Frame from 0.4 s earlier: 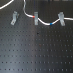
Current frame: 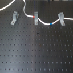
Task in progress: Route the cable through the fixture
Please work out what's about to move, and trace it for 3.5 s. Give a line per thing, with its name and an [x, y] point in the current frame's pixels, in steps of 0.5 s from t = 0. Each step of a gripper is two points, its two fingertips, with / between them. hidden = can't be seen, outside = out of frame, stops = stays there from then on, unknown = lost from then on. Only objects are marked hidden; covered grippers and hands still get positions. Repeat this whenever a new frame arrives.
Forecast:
white cable with colored tape: [30, 16] [31, 16] [32, 17] [34, 17] [34, 17] stops
robot gripper: outside outside outside [17, 11]/[18, 10] [16, 12]/[16, 11] [14, 13]/[15, 12] [13, 13]/[14, 12] [12, 12]/[13, 11]

